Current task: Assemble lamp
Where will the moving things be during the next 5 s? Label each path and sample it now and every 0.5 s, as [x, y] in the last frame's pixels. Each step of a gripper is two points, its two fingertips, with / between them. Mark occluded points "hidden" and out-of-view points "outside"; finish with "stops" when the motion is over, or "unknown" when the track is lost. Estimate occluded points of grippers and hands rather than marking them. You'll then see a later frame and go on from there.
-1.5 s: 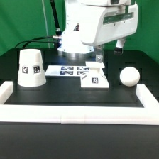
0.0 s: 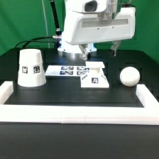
white lamp base: [95, 76] [95, 76] [95, 76] [95, 76] [95, 76] [95, 76] [97, 79] [100, 84] [102, 87] [113, 91] [122, 95]
white light bulb: [130, 77] [127, 76] [124, 76] [122, 76] [120, 76] [118, 75] [118, 75] [117, 75] [110, 74] [101, 73] [96, 71]
gripper: [89, 59]/[110, 56] [83, 59]/[106, 56] [83, 61]/[106, 58] [83, 63]/[106, 61] [83, 68]/[105, 65] [86, 68]/[103, 66] [87, 68]/[103, 66] [91, 76]/[110, 73] [93, 78]/[112, 76] [105, 81]/[125, 79] [116, 85]/[137, 83]

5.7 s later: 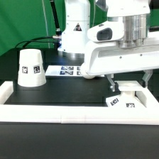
white light bulb: [92, 70] [90, 69] [89, 68] stops
gripper: [118, 90]/[140, 87] [115, 90]/[144, 87] [109, 71]/[137, 69] [101, 58]/[128, 57] [92, 52]/[116, 54] [87, 52]/[110, 55] [76, 53]/[95, 56] [68, 55]/[85, 58] [70, 57]/[84, 60] [72, 57]/[86, 60] [73, 58]/[88, 61]

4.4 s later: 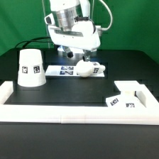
white light bulb: [89, 68] [89, 68] [89, 68] [89, 68] [89, 68] [89, 68] [89, 68] [90, 65] [95, 54] [97, 51] [102, 46]
gripper: [71, 58]/[86, 61] [73, 58]/[87, 62] [76, 58]/[91, 62] [77, 61]/[92, 65] [78, 63]/[93, 68] [78, 65]/[93, 70] [79, 65]/[92, 69] [79, 65]/[92, 69] [88, 47]/[102, 50] [89, 47]/[104, 50] [93, 42]/[112, 44]

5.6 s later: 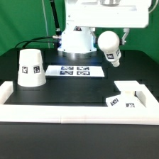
white light bulb: [110, 47] [114, 47] [118, 46] [123, 46] [127, 45] [127, 44] [129, 44] [131, 50] [131, 57] [131, 61] [131, 64]
gripper: [99, 44]/[119, 45] [105, 45]/[126, 46] [107, 43]/[128, 44] [112, 42]/[134, 42] [117, 36]/[137, 38] [113, 33]/[133, 36] [120, 36]/[141, 39] [122, 43]/[142, 45] [120, 49]/[140, 51] [120, 50]/[140, 52] [120, 55]/[139, 58]

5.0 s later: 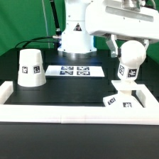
white lamp base: [124, 99] [125, 98] [125, 98] [125, 98] [125, 98] [125, 98] [125, 98] [121, 99] [119, 99] stops
white light bulb: [131, 64] [130, 65] [127, 65] [126, 65] [126, 65] [126, 65] [126, 65] [122, 66] [121, 66] [122, 66] [123, 66]
gripper: [120, 55]/[139, 58] [119, 59]/[138, 61] [116, 59]/[138, 61] [115, 58]/[138, 61] [114, 51]/[137, 54] [114, 55]/[137, 56] [116, 57]/[139, 56] [106, 59]/[131, 56] [109, 59]/[135, 55] [113, 60]/[135, 57] [112, 60]/[136, 58]

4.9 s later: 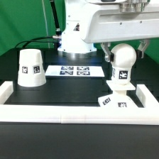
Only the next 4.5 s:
white lamp base: [119, 99] [122, 99] [123, 99] stops
white light bulb: [122, 66] [125, 66] [126, 66] [127, 66] [127, 66] [128, 66] [128, 67] [128, 67] [127, 67] [126, 67]
gripper: [113, 60]/[136, 58] [113, 59]/[139, 59] [114, 58]/[140, 61] [116, 58]/[136, 62] [114, 58]/[139, 63] [114, 58]/[145, 60] [113, 62]/[143, 61] [114, 63]/[141, 60] [117, 64]/[137, 61] [115, 63]/[139, 61]

